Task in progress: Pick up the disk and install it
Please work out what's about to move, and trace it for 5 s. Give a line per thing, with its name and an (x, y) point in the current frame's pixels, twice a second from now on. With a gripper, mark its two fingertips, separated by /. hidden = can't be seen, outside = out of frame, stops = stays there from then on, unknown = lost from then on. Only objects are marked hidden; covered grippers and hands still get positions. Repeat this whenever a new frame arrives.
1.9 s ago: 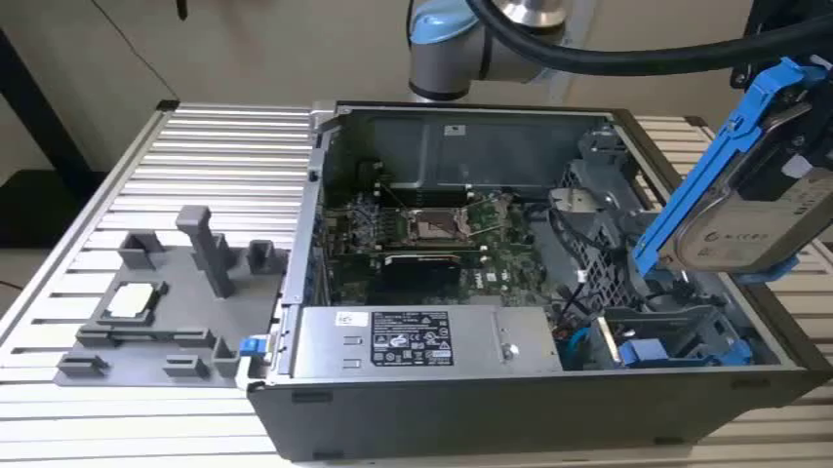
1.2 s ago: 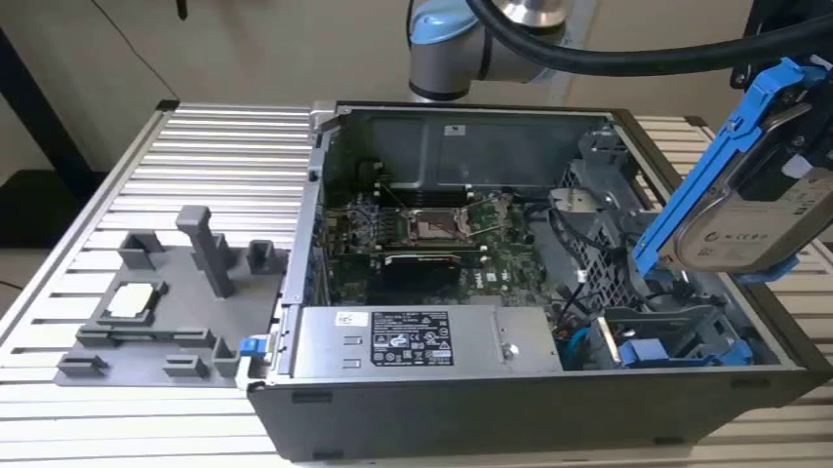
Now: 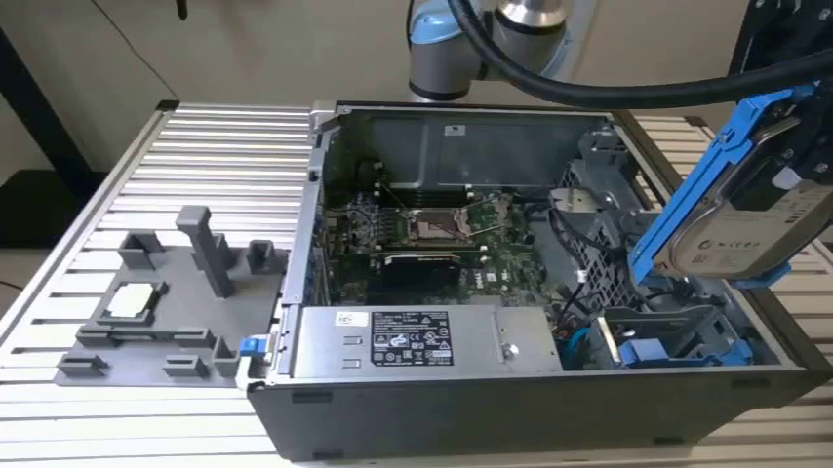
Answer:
hard disk in blue caddy: (767, 195) (761, 204) (756, 212) (752, 220) (750, 224) (747, 229) (745, 234) (741, 240) (737, 247) (731, 255) (726, 264)
gripper: (724, 182)/(746, 206) (717, 192)/(737, 216) (712, 199)/(732, 223) (709, 206)/(728, 230) (706, 212)/(726, 236) (705, 218)/(724, 242) (701, 223)/(720, 247) (699, 227)/(718, 251) (695, 233)/(714, 257) (690, 241)/(708, 265) (687, 252)/(704, 276)

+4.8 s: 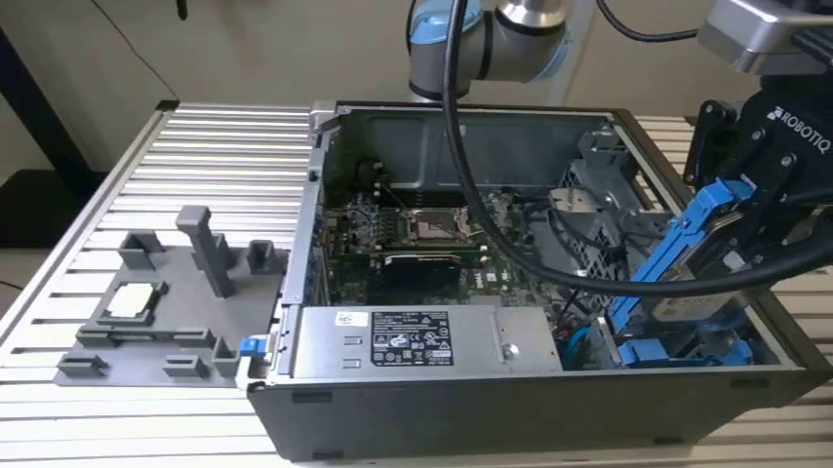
hard disk in blue caddy: (728, 261) (723, 268) (719, 274) (715, 279) (710, 287) (705, 294) (702, 298) stops
gripper: (688, 248)/(705, 271) (686, 255)/(703, 279) (682, 260)/(699, 284) (677, 267)/(693, 291) (671, 274)/(687, 298) (666, 281)/(681, 305) (661, 287)/(675, 311) (658, 290)/(673, 314) (657, 288)/(674, 316) (657, 285)/(676, 317) (656, 282)/(678, 318)

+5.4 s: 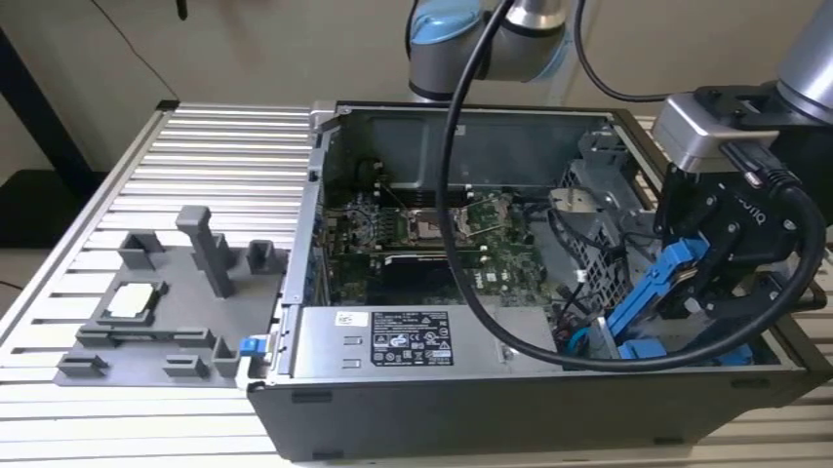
hard disk in blue caddy: (700, 303) (697, 305) (695, 307) (690, 311) (676, 324) (663, 337) (657, 342) stops
gripper: (657, 286)/(674, 314) (655, 286)/(669, 309) (652, 281)/(664, 304) (651, 281)/(664, 306) (659, 265)/(677, 297) (668, 254)/(688, 285) (684, 251)/(704, 282) (699, 247)/(721, 278) (698, 238)/(719, 267) (692, 236)/(714, 264) (691, 230)/(713, 256)

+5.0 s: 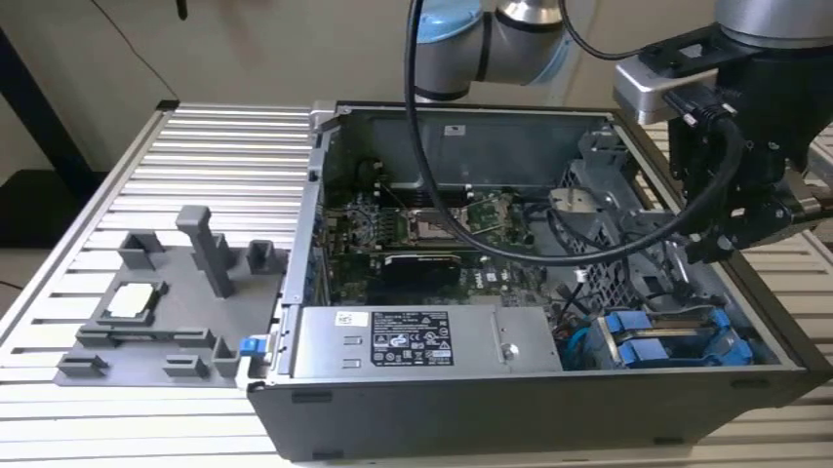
black drive cable with connector: (649, 250) (649, 250) (649, 250) (649, 250) (650, 248) (652, 246) (655, 247) (660, 251) (664, 258) (666, 264) (666, 266)
gripper: (691, 230)/(713, 256) (692, 234)/(715, 259) (689, 241)/(711, 266) (688, 241)/(710, 266) (689, 242)/(709, 265) (695, 250)/(702, 258) (696, 253)/(703, 260) (702, 258)/(709, 266) (706, 269)/(714, 277) (712, 283)/(720, 292) (717, 294)/(725, 303)

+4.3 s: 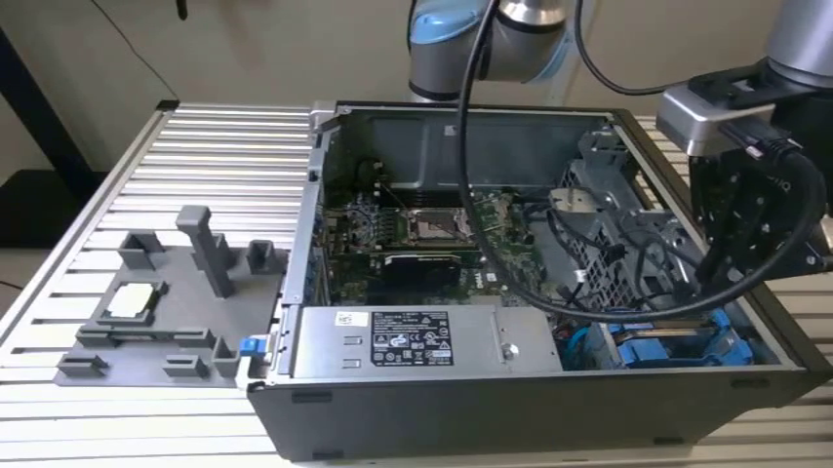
gripper: (710, 278)/(717, 286) (715, 290)/(723, 299) (717, 295)/(724, 304) (712, 291)/(719, 300) (706, 285)/(712, 294) (703, 286)/(710, 295) (705, 289)/(711, 298) (706, 290)/(713, 299) (709, 292)/(715, 301) (705, 292)/(711, 301) (699, 294)/(705, 303)

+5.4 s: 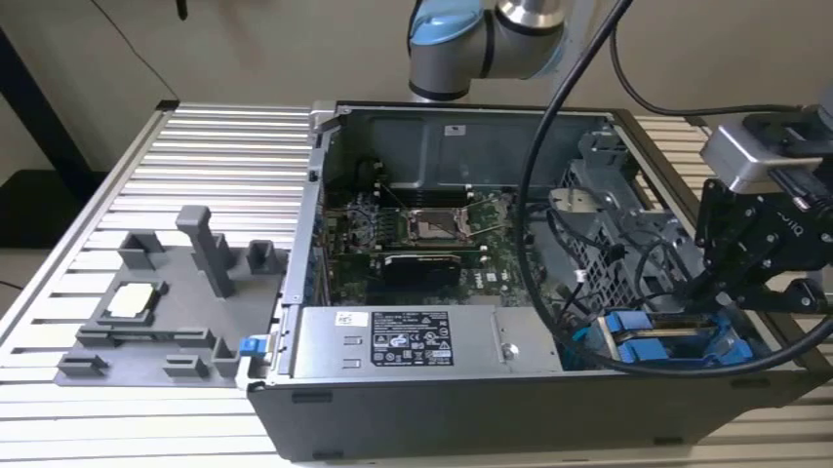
gripper: (696, 295)/(702, 304) (695, 297)/(701, 305) (692, 300)/(697, 309) (690, 300)/(695, 308) (688, 300)/(694, 308) (689, 301)/(694, 309) (690, 302)/(695, 311) (686, 307)/(691, 316) (689, 302)/(695, 312) (701, 284)/(712, 301) (715, 268)/(727, 285)

